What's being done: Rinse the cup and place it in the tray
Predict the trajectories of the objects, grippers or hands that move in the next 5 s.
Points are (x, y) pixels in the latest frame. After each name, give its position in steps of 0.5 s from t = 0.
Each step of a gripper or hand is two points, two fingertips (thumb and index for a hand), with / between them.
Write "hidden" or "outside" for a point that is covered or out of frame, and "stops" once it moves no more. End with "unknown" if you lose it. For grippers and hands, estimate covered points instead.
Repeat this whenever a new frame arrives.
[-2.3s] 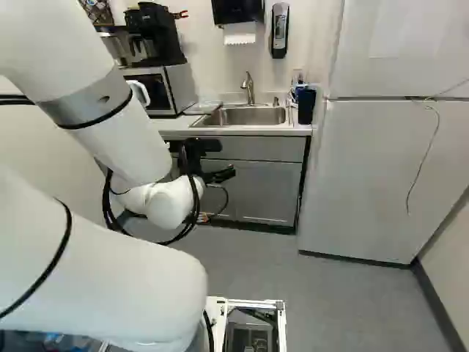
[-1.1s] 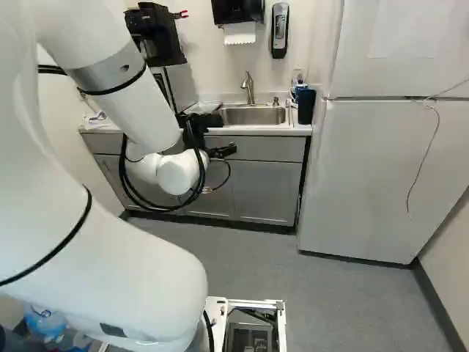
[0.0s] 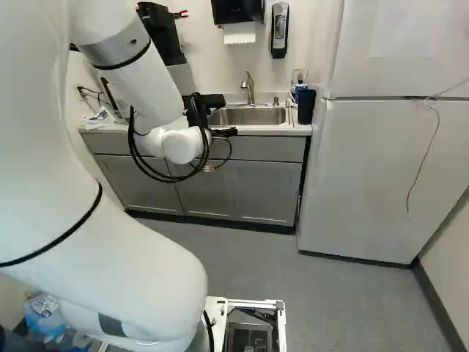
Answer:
black robot gripper: (202, 131)/(236, 131) (202, 125)/(236, 126) (201, 120)/(236, 121) (200, 114)/(236, 115) (200, 107)/(236, 108) (199, 100)/(235, 102) (199, 92)/(235, 93) (198, 84)/(235, 85) (197, 75)/(234, 77) (197, 66)/(234, 68) (196, 57)/(233, 59)

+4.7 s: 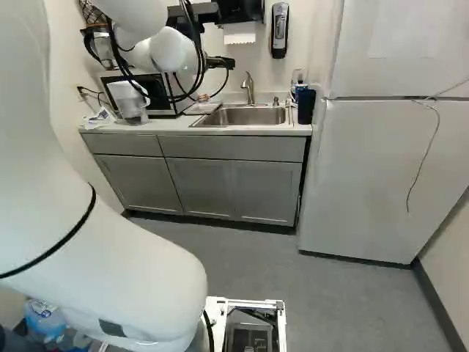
black cup: (306, 106) (306, 106) (308, 108) (311, 112) (315, 117) (313, 120) (306, 122) (297, 123) (293, 125) (295, 127) (296, 129)
metal faucet handle: (248, 76) (248, 76) (248, 76) (246, 77) (245, 78) (238, 79) (226, 80) (213, 82) (206, 83) stops

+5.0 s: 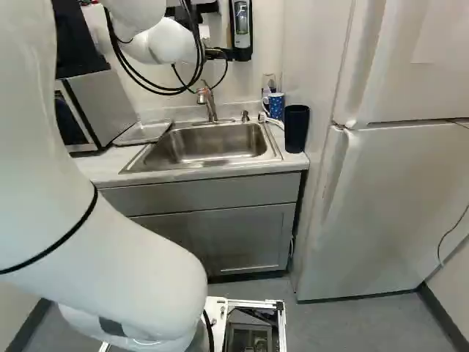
black robot gripper: (196, 54)/(233, 55) (196, 56)/(233, 58) (199, 67)/(232, 69) (200, 68)/(232, 71) (201, 70)/(232, 73) (203, 73)/(233, 76) (204, 76)/(234, 80) (205, 77)/(234, 81) (207, 76)/(235, 80) (208, 74)/(236, 78) (209, 71)/(236, 75)
hand on the left: outside (468, 334)/(454, 322) (468, 323)/(437, 298) (468, 322)/(443, 298) (468, 321)/(449, 297) (468, 323)/(452, 299) (468, 325)/(453, 302) (468, 326)/(451, 304) stops
hand on the right: outside (468, 238)/(446, 260) (468, 227)/(432, 243) (468, 227)/(439, 244) (468, 227)/(446, 245) (468, 229)/(450, 247) (468, 232)/(451, 250) (468, 232)/(449, 251) stops

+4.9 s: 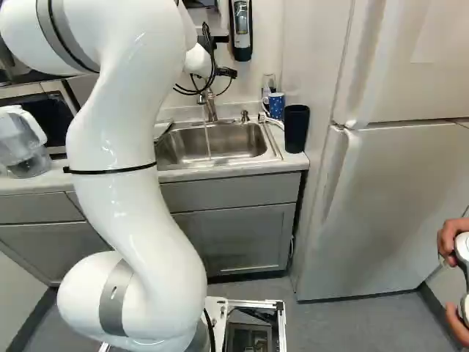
black robot gripper: (210, 71)/(237, 75) (207, 71)/(234, 75) (200, 74)/(230, 77) (194, 81)/(226, 85) (191, 91)/(224, 95) (191, 96)/(226, 101) (193, 99)/(228, 105) (199, 101)/(235, 108) (210, 101)/(247, 108) (219, 103)/(255, 110) (222, 106)/(257, 114)
hand on the left: (468, 325)/(449, 304) (468, 325)/(449, 304) (468, 330)/(454, 310) (468, 333)/(456, 313) (468, 331)/(454, 309) (468, 329)/(446, 305) (468, 328)/(437, 301) (468, 333)/(426, 305) (468, 335)/(420, 310) (468, 331)/(417, 312) (468, 319)/(412, 314)
hand on the right: (468, 232)/(447, 252) (468, 233)/(446, 253) (468, 237)/(449, 257) (468, 240)/(451, 259) (468, 239)/(449, 258) (468, 240)/(448, 258) (468, 240)/(448, 258) (468, 249)/(447, 265) (468, 258)/(445, 267) (468, 265)/(441, 265) (466, 266)/(437, 262)

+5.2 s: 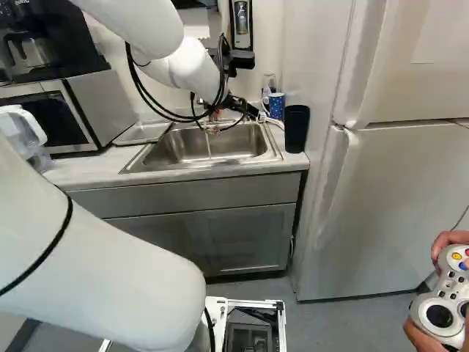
black robot gripper: (223, 107)/(258, 116) (225, 111)/(258, 122) (233, 115)/(263, 129) (240, 119)/(269, 135) (246, 120)/(274, 138) (249, 121)/(276, 138) (249, 122)/(277, 139) (253, 126)/(282, 144) (261, 128)/(290, 147) (267, 128)/(297, 146) (272, 127)/(301, 145)
hand on the left: (468, 312)/(410, 314) (466, 299)/(405, 309) (462, 294)/(399, 307) (458, 289)/(392, 305) (453, 287)/(387, 303) (442, 285)/(381, 297) (446, 285)/(379, 292) (444, 279)/(375, 290) (433, 276)/(372, 289) (425, 277)/(371, 288) (431, 284)/(372, 291)
hand on the right: (465, 264)/(435, 260) (459, 259)/(431, 256) (452, 256)/(425, 252) (445, 253)/(420, 247) (440, 252)/(416, 245) (440, 249)/(414, 244) (437, 250)/(411, 243) (434, 249)/(409, 240) (431, 249)/(407, 239) (431, 250)/(406, 240) (433, 252)/(408, 244)

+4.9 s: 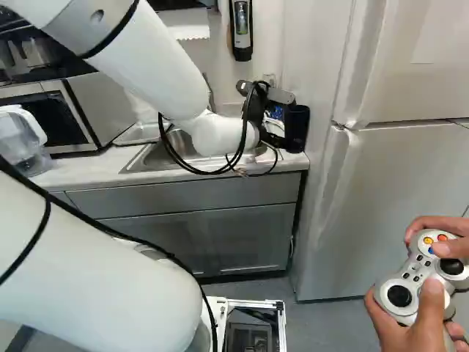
black robot gripper: (271, 128)/(300, 145) (274, 126)/(303, 143) (278, 124)/(306, 141) (277, 122)/(305, 138) (274, 121)/(302, 137) (271, 121)/(299, 136) (270, 121)/(298, 133) (269, 121)/(298, 132) (267, 125)/(299, 129) stops
hand on the left: (432, 279)/(371, 288) (427, 301)/(377, 302) (423, 322)/(383, 315) (427, 323)/(388, 314) (434, 322)/(391, 313) (431, 323)/(391, 313) (410, 334)/(390, 314) (412, 335)/(391, 313) (446, 317)/(390, 309) (446, 314)/(390, 309) (445, 312)/(389, 309)
hand on the right: (432, 248)/(407, 241) (438, 269)/(412, 255) (443, 290)/(416, 268) (447, 284)/(420, 268) (452, 282)/(424, 267) (452, 285)/(423, 266) (451, 286)/(422, 265) (454, 283)/(423, 265) (454, 279)/(422, 264) (456, 274)/(421, 263) (458, 270)/(421, 263)

